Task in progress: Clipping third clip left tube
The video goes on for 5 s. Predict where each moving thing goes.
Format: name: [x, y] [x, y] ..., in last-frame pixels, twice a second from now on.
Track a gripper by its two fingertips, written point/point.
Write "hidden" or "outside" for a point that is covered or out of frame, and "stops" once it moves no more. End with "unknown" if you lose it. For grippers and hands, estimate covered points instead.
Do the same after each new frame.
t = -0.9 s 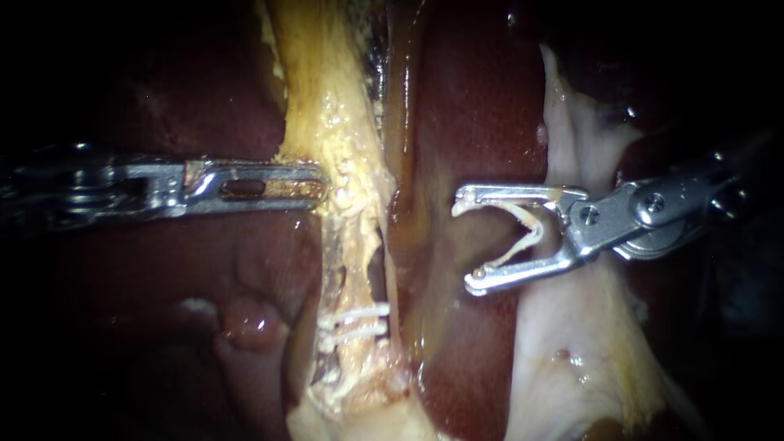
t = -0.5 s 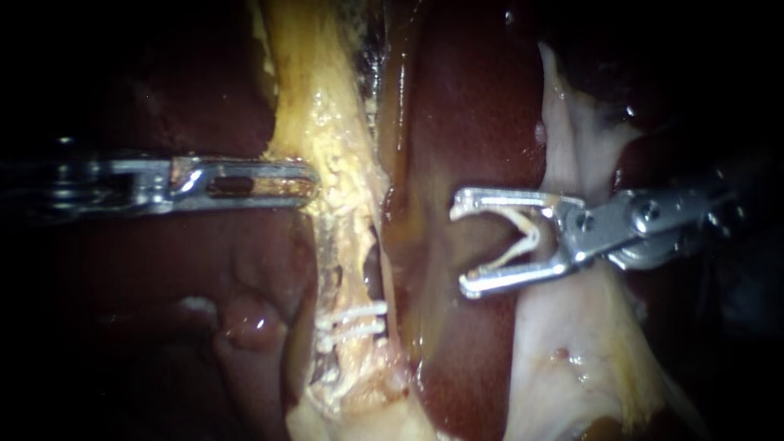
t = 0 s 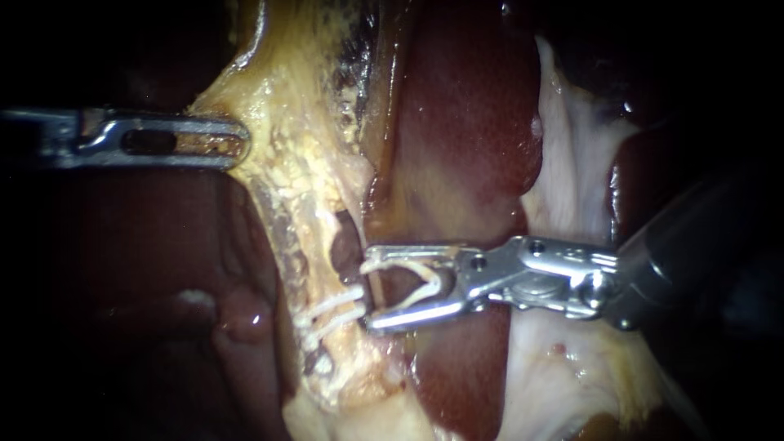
white surgical clip: [407, 284] [377, 277] [359, 283] [350, 278] [346, 274] [349, 270] [352, 275] [359, 277] [361, 300] [306, 301] [300, 267]
yellowish tissue tube: [311, 257] [311, 257] [304, 257] [300, 257] [300, 256] [304, 257] [309, 258] [312, 257] [307, 260] [290, 258] [295, 248]
right gripper: [365, 257]/[368, 325] [338, 247]/[342, 314] [326, 257]/[321, 322] [319, 253]/[313, 315] [319, 250]/[314, 309] [326, 246]/[318, 303] [331, 249]/[318, 310] [337, 250]/[325, 312] [334, 279]/[329, 336] [286, 282]/[267, 334] [282, 253]/[260, 293]

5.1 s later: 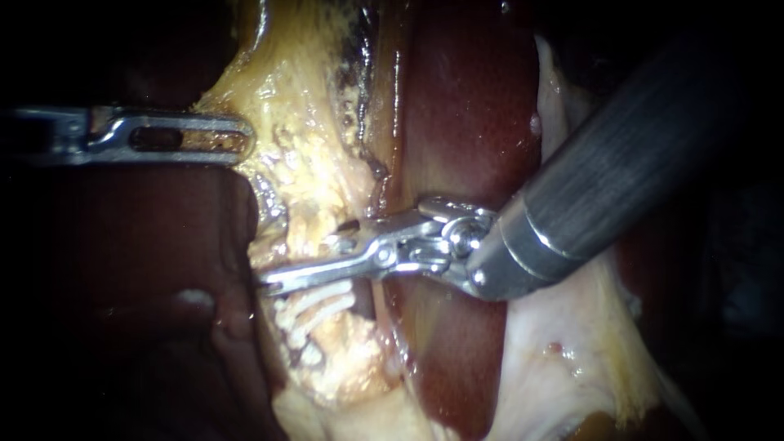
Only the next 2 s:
white surgical clip: [303, 258] [310, 295] [312, 315] [282, 299] [272, 284]
yellowish tissue tube: [298, 246] [300, 258] [292, 266] [278, 257] [276, 252]
right gripper: [284, 246]/[262, 283] [295, 277]/[272, 327] [294, 290]/[276, 352] [268, 278]/[239, 332] [258, 269]/[229, 308]

